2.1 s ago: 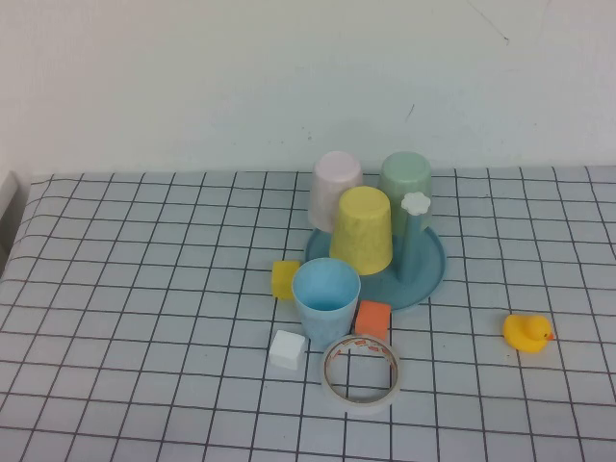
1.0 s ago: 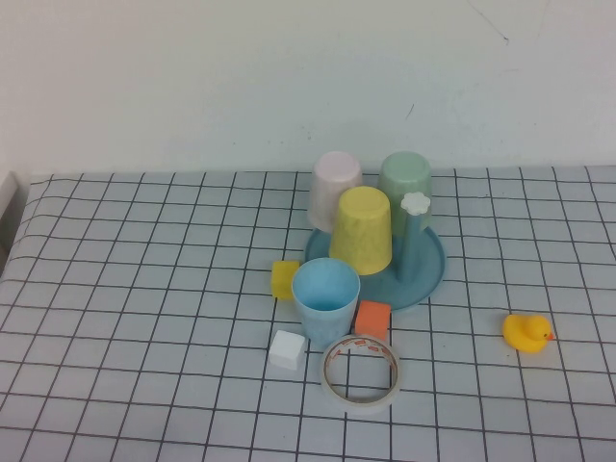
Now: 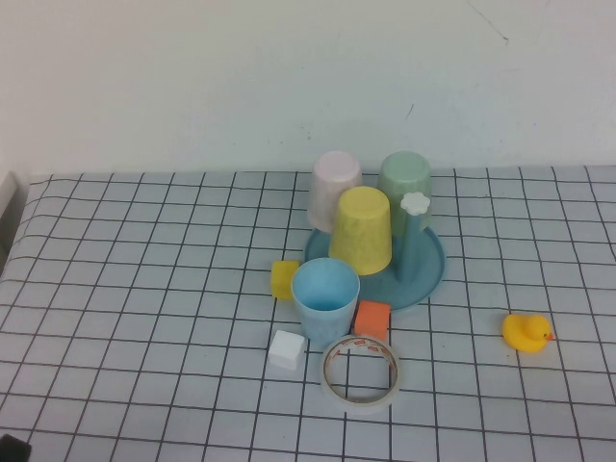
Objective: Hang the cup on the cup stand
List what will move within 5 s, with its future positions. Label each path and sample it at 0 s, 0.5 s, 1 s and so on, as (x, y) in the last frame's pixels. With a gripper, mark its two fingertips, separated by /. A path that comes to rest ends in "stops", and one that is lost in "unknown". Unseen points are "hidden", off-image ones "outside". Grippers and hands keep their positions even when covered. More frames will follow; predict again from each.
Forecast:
light blue cup: (325, 301) (325, 301) (325, 301) (325, 301) (325, 301) (325, 303) (327, 307) (315, 275) (261, 249) (185, 241) (218, 203)
robot's left gripper: (16, 450)/(16, 450) (6, 421)/(6, 421) (74, 265)/(74, 265) (210, 241)/(210, 241) (288, 252)/(298, 262) (290, 261)/(322, 281) (295, 299)/(319, 312) (308, 284)/(309, 285) (252, 250)/(253, 250) (164, 218)/(165, 219) (160, 113)/(161, 113)

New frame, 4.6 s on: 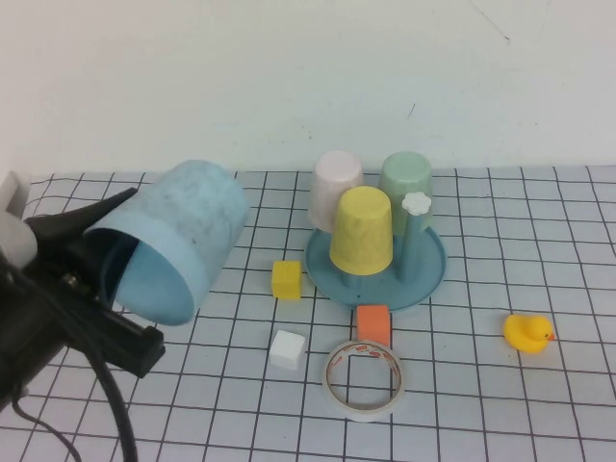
light blue cup: (169, 240) (230, 193) (268, 165) (259, 157) (243, 148) (233, 141) (228, 139) (242, 138) (243, 141) (233, 156) (247, 168)
robot's left gripper: (149, 203)/(150, 204) (180, 107)/(181, 108) (235, 123)/(236, 123) (222, 114)/(223, 115) (214, 111)/(215, 112) (221, 111)/(223, 112) (217, 111)/(226, 116) (220, 120)/(272, 153) (222, 133)/(265, 159) (224, 127)/(229, 130) (235, 134)/(239, 137)
robot's right gripper: outside (614, 318)/(608, 325) (478, 151)/(482, 190) (310, 100)/(333, 139) (270, 95)/(296, 134) (239, 89)/(271, 127) (235, 92)/(266, 128) (243, 96)/(274, 120) (246, 103)/(273, 120) (238, 104)/(270, 126) (218, 101)/(254, 128)

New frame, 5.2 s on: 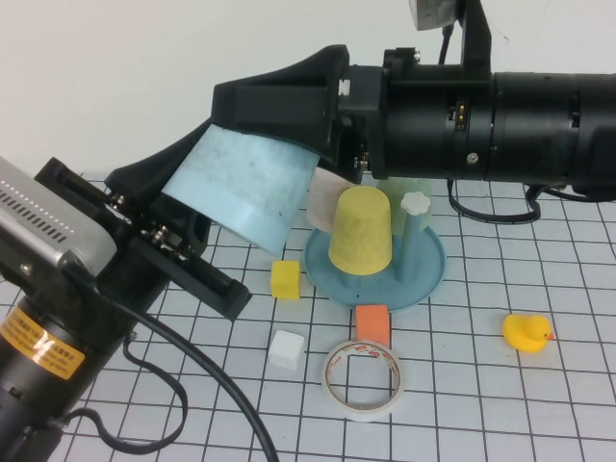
light blue cup: (247, 168) (286, 95) (339, 113) (397, 153) (422, 174) (425, 184) (429, 193) (432, 196) (434, 196) (422, 222) (419, 233)
robot's left gripper: (235, 134)/(239, 137) (233, 151)/(285, 188) (165, 256)/(174, 262) (61, 362)/(62, 363) (58, 371)/(58, 371) (57, 371)/(57, 371) (59, 372)/(59, 373) (58, 381)/(58, 381) (52, 393)/(52, 393) (41, 404)/(42, 404) (35, 404)/(36, 404)
robot's right gripper: (219, 104)/(252, 129) (240, 59)/(280, 57) (369, 26)/outside (384, 147)/(435, 119) (390, 155)/(441, 135) (397, 163)/(447, 146) (402, 172)/(453, 162) (402, 174)/(452, 165) (409, 173)/(460, 164) (403, 169)/(458, 157) (400, 138)/(456, 124)

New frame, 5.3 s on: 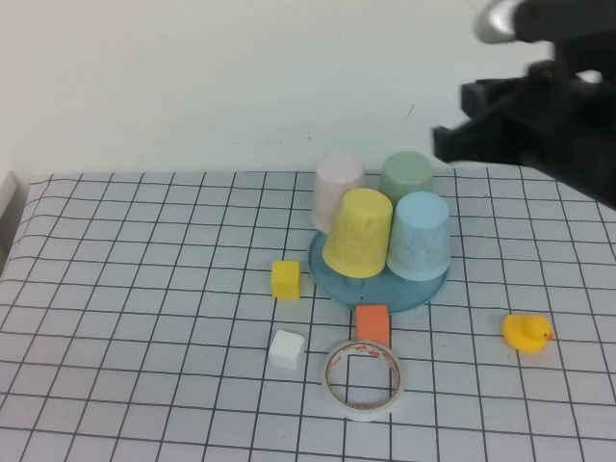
robot's right gripper: (465, 95)/(473, 93) outside outside outside outside outside outside outside outside stops

